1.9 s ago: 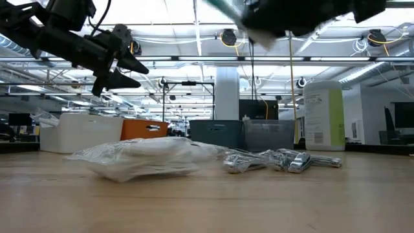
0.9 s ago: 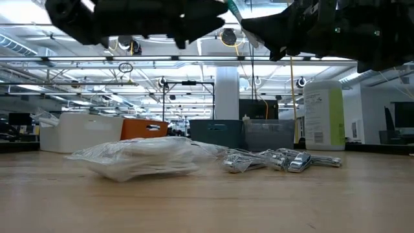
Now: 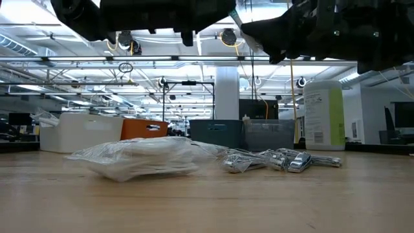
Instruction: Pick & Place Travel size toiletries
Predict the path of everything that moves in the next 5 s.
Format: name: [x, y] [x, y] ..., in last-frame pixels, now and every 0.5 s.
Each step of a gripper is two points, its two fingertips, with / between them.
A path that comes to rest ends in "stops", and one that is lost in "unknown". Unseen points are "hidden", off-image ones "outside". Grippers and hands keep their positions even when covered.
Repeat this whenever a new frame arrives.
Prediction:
wrapped green toothbrush: [242, 24] [193, 35] [118, 71] [109, 86] [99, 100] hidden hidden hidden hidden hidden hidden
robot's left gripper: [233, 5]/[233, 4] [195, 26]/[195, 26] [122, 68]/[122, 67] [99, 100]/[101, 99] [97, 104]/[105, 96] [99, 91]/[111, 79] [107, 81]/[117, 67] [126, 61]/[128, 44] [143, 76]/[141, 61] [168, 72]/[165, 58] [185, 105]/[185, 99]
robot's right gripper: [241, 30]/[240, 34] [250, 40]/[247, 49] [254, 44]/[253, 52] [254, 44]/[253, 52] [255, 46]/[253, 54] [254, 51]/[253, 59] [254, 51]/[253, 58] [254, 51]/[253, 59] [247, 61]/[247, 68] [249, 50]/[248, 59] [272, 35]/[268, 46]

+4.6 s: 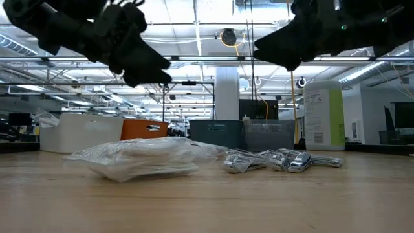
clear bag of cotton swabs: [193, 150] [193, 150] [193, 150] [192, 136] [198, 112] [206, 90] [206, 94] [212, 105] [212, 105] hidden hidden
robot's left gripper: [172, 78]/[170, 65] [188, 114]/[188, 111] [187, 146]/[188, 149] [186, 146]/[186, 147] [198, 101]/[198, 101] [210, 81]/[210, 81] [205, 79]/[205, 79] [211, 102]/[211, 101] [209, 102]/[212, 101] [209, 90]/[216, 86] [172, 96]/[170, 88]
robot's right gripper: [255, 45]/[253, 54] [273, 36]/[269, 46] [273, 36]/[269, 46] [276, 32]/[272, 43] [291, 43]/[285, 52] [297, 47]/[289, 56] [295, 42]/[288, 52] stops

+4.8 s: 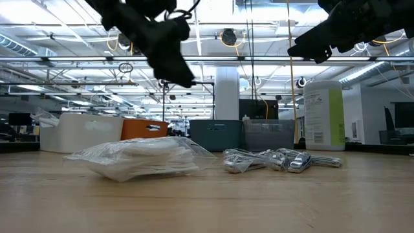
clear bag of cotton swabs: [123, 153] [122, 153] [121, 152] [122, 149] [132, 135] [162, 101] [204, 52] [200, 54] [213, 63] [215, 100] [215, 109]
robot's left gripper: [192, 87]/[194, 80] [152, 114]/[148, 108] [133, 150]/[130, 153] [132, 151]/[130, 153] [136, 142]/[136, 142] [165, 99]/[165, 99] [204, 54]/[204, 54] [199, 41]/[199, 41] [206, 63]/[206, 63] [209, 104]/[209, 104] [209, 107]/[209, 106]

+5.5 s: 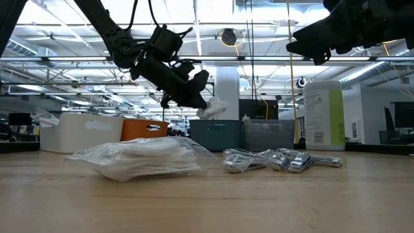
labelled bag of cotton swabs: [146, 159] [146, 159] [146, 159] [146, 159] [146, 159] [145, 159] [148, 159] [156, 148] [188, 68] [206, 46] [204, 63]
robot's left gripper: [206, 107]/[207, 106] [205, 107]/[207, 106] [200, 109]/[211, 104] [214, 94]/[219, 81] [176, 92]/[168, 76] [148, 129]/[136, 121] [144, 161]/[135, 161] [149, 143]/[148, 143] [188, 55]/[188, 55] [207, 40]/[207, 40] [202, 57]/[202, 57]

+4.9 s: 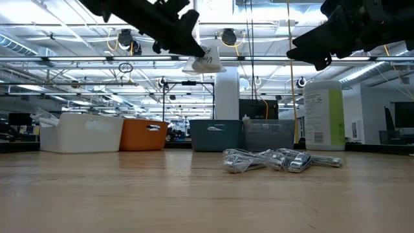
labelled bag of cotton swabs: [204, 60] [206, 75] [208, 90] [204, 108] [208, 110] hidden hidden hidden hidden hidden hidden
robot's left gripper: [204, 54]/[204, 54] [201, 59]/[201, 59] [207, 77]/[207, 77] [205, 104]/[205, 104] [212, 106]/[212, 106] [210, 106]/[215, 106] [216, 72]/[223, 63] [191, 35]/[192, 19] [178, 28]/[178, 8] stops
robot's right gripper: [292, 43]/[286, 54] [292, 43]/[286, 54] [290, 45]/[285, 55] [287, 49]/[285, 58] [283, 53]/[284, 61] [282, 55]/[283, 63] [284, 60]/[280, 71] [302, 56]/[290, 72] [302, 144]/[299, 144] [306, 157]/[306, 155] [312, 161]/[310, 158]

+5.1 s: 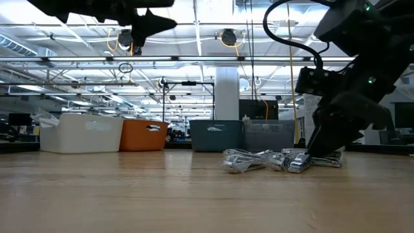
wrapped metal nail clipper: [311, 155] [310, 124] [313, 59] [312, 44] [311, 41] [303, 43] [275, 72] [266, 102] [265, 113] [262, 145] [262, 146]
robot's left gripper: [178, 24]/[175, 5] [159, 51]/[154, 36] [125, 72]/[115, 58] [124, 69]/[113, 55] [115, 68]/[103, 55] [109, 73]/[99, 60] stops
robot's right gripper: [314, 162]/[312, 160] [309, 123]/[307, 123] [309, 57]/[307, 59] [319, 26]/[317, 28] [323, 31]/[321, 33] [297, 42]/[297, 44] [269, 67]/[269, 67] [264, 106]/[265, 107] [265, 113]/[266, 114] [263, 112]/[267, 115] [255, 86]/[257, 92]

